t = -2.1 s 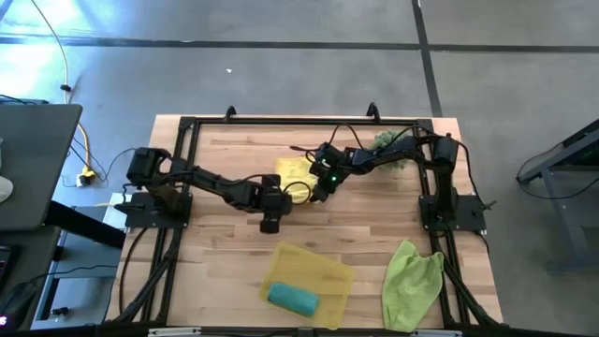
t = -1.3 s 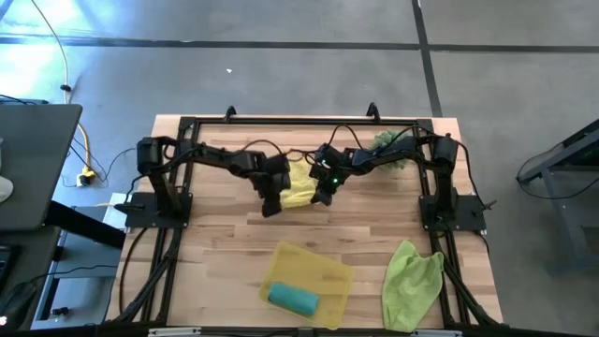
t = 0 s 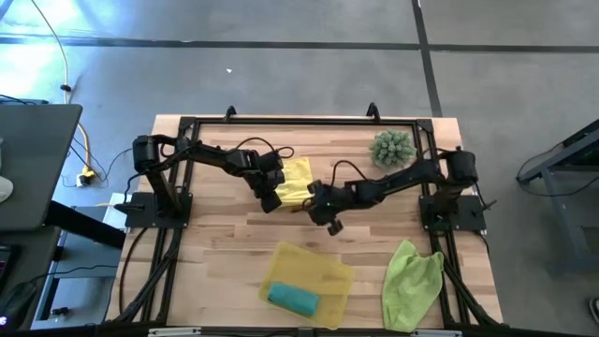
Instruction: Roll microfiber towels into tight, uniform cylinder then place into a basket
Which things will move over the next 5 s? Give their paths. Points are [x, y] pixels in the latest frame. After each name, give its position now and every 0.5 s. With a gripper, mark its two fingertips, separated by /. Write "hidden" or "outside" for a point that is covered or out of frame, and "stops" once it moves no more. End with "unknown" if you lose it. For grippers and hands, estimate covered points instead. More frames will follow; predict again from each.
robot's left gripper: [274, 207]/[274, 207] [275, 207]/[275, 207] [279, 207]/[280, 208] [276, 202]/[277, 205] [278, 199]/[277, 205] [284, 191]/[284, 202] [285, 193]/[284, 204] [284, 198]/[284, 202] [265, 191]/[265, 198] [281, 199]/[280, 208] [285, 190]/[284, 199]
robot's right gripper: [309, 216]/[306, 209] [310, 202]/[307, 192] [311, 200]/[310, 192] [312, 198]/[312, 197] [314, 202]/[314, 202] stops

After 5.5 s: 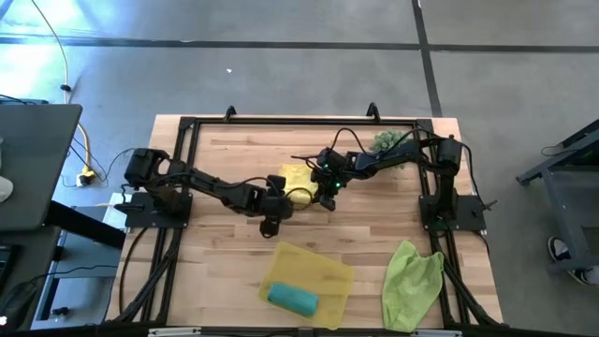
robot's right gripper: [313, 203]/[313, 202] [313, 203]/[313, 202] [314, 200]/[314, 199] [316, 215]/[314, 210] [315, 218]/[313, 212] [314, 214]/[311, 203] [313, 205]/[311, 195] [313, 200]/[312, 195] [313, 204]/[313, 204] [314, 209]/[314, 209] [315, 209]/[315, 209]

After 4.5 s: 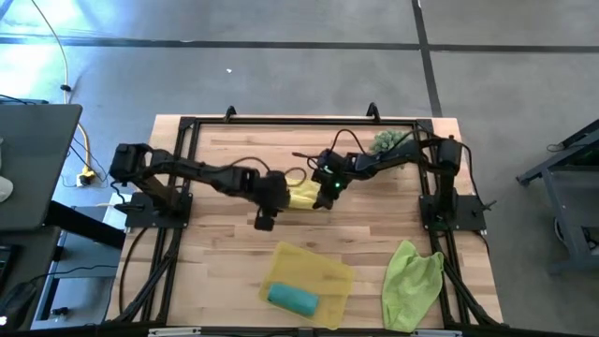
robot's right gripper: [314, 209]/[314, 209] [315, 209]/[315, 209] [315, 207]/[315, 207] [319, 194]/[319, 187] [313, 210]/[311, 203] [317, 204]/[315, 194] [318, 203]/[317, 195] [318, 200]/[318, 200] [319, 209]/[319, 209] stops

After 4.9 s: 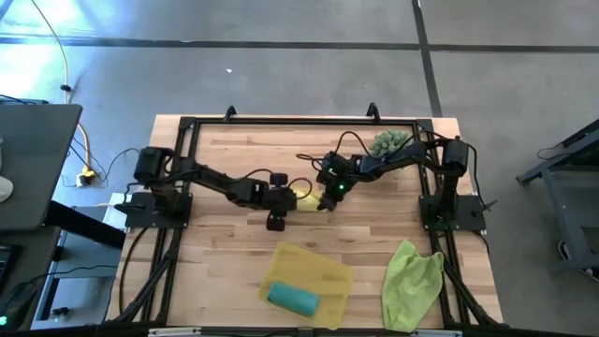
robot's right gripper: [320, 209]/[320, 209] [320, 199]/[320, 192] [318, 211]/[316, 204] [319, 209]/[316, 199] [319, 202]/[319, 198] [318, 206]/[318, 206] [321, 204]/[321, 204] [320, 204]/[320, 204] [319, 202]/[320, 200] [317, 201]/[316, 195] [318, 210]/[316, 203]

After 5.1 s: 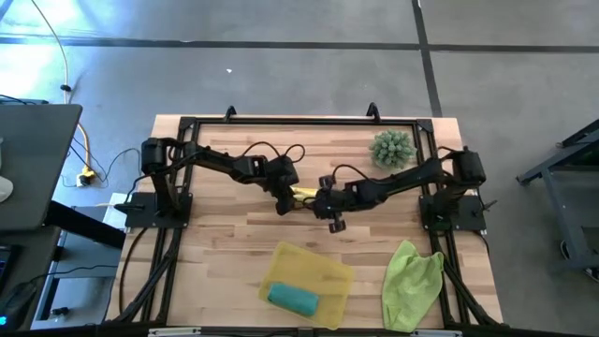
yellow microfiber towel: [305, 196] [303, 195] [301, 194] [301, 198] [304, 201] [304, 201] [306, 200] [310, 202] [311, 221] [301, 259] [297, 271]
robot's left gripper: [292, 197]/[294, 202] [292, 197]/[294, 202] [293, 197]/[294, 203] [289, 206]/[288, 213] [291, 200]/[290, 207] [305, 204]/[304, 213] [304, 200]/[304, 210] [304, 203]/[305, 206] [309, 226]/[309, 227] [297, 269]/[297, 271] [294, 276]/[294, 278]
robot's right gripper: [318, 208]/[317, 201] [320, 203]/[319, 191] [321, 196]/[321, 192] [317, 205]/[317, 205] [319, 208]/[319, 208] [319, 207]/[319, 207] [318, 207]/[318, 206] [329, 197]/[330, 190] [339, 218]/[339, 211] [340, 226]/[342, 219] [345, 237]/[346, 230]

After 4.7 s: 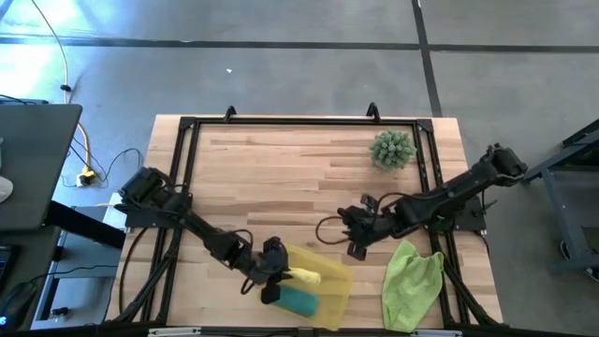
yellow microfiber towel: [297, 274] [297, 270] [292, 277] [292, 277] [292, 276] [292, 276] [283, 276] [276, 275] stops
translucent yellow basket: [307, 285] [305, 286] [303, 285] [303, 285] [303, 285] [303, 285] [295, 283] [288, 280] stops
rolled teal towel: [293, 299] [290, 299] [289, 299] [289, 299] [289, 299] [289, 299] [282, 297] [277, 296] stops
green microfiber towel: [411, 286] [411, 286] [411, 286] [411, 286] [411, 286] [411, 286] [408, 281] [375, 227] [350, 209] [340, 202] [340, 202]
robot's left gripper: [293, 274]/[293, 276] [292, 270]/[293, 272] [288, 278]/[288, 279] [288, 273]/[288, 282] [284, 274]/[284, 286] [288, 281]/[288, 293] [289, 281]/[288, 293] [289, 281]/[287, 293] [293, 270]/[291, 281] [296, 229]/[293, 239] [321, 213]/[319, 223]
robot's right gripper: [342, 232]/[344, 224] [345, 236]/[347, 229] [347, 235]/[349, 228] [349, 237]/[351, 230] [371, 267]/[373, 261] [407, 288]/[412, 283] [398, 268]/[402, 262] [363, 216]/[367, 210] [326, 195]/[330, 189] [360, 195]/[363, 189] [358, 202]/[362, 196]

